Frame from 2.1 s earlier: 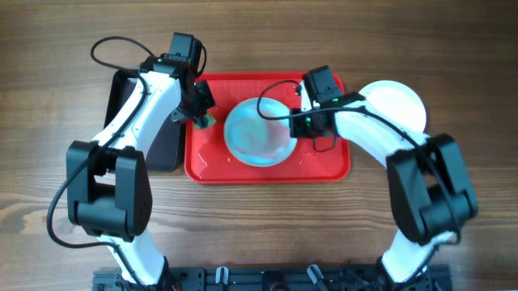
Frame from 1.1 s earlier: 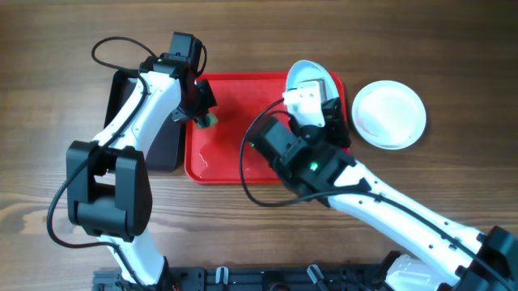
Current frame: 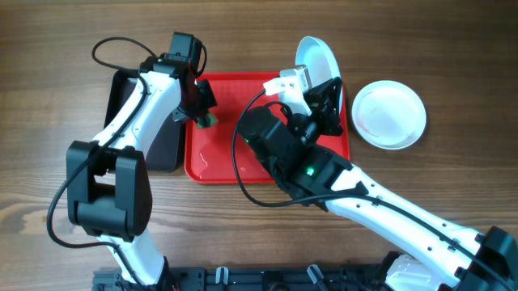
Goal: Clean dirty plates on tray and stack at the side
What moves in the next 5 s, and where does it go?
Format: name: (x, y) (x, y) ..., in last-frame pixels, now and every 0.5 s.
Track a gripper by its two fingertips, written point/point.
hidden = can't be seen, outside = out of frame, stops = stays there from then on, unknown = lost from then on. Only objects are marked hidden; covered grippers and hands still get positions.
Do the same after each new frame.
light blue plate: (319, 78) (305, 97) (310, 111) (336, 113) (365, 114) (389, 114) stops
green and yellow sponge: (204, 120) (204, 120) (204, 120) (197, 117) (189, 112) (179, 110) (159, 119) (145, 123) (140, 120) stops
robot's left gripper: (203, 111)/(203, 110) (203, 111)/(203, 110) (203, 111)/(203, 110) (203, 111)/(203, 110) (202, 112)/(202, 112) (163, 101)/(163, 101) (155, 113)/(156, 112) (134, 116)/(171, 112) (106, 92)/(153, 85) stops
robot's right gripper: (336, 80)/(336, 80) (330, 90)/(330, 90) (343, 110)/(343, 110) (423, 120)/(423, 121) (412, 124)/(425, 133) (380, 108)/(403, 120) (359, 107)/(385, 116) (358, 112)/(384, 122) (367, 100)/(396, 108) (387, 107)/(432, 113) (396, 111)/(441, 122)

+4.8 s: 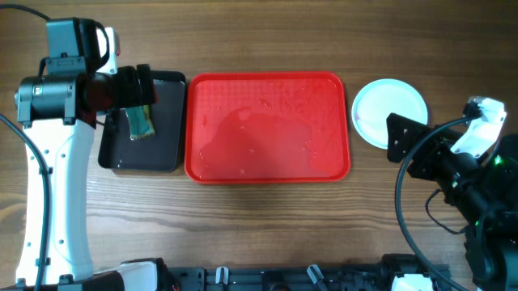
robot's left gripper: (103, 91)/(150, 84) (103, 91)/(150, 84) (103, 91)/(151, 84) (103, 91)/(151, 84) (103, 91)/(151, 84) (103, 91)/(151, 84) (97, 83)/(151, 80) (128, 138)/(175, 142) (142, 150)/(186, 155) stops
robot's right gripper: (390, 116)/(433, 127) (403, 112)/(455, 114) (374, 142)/(420, 134) (362, 148)/(403, 144) stops

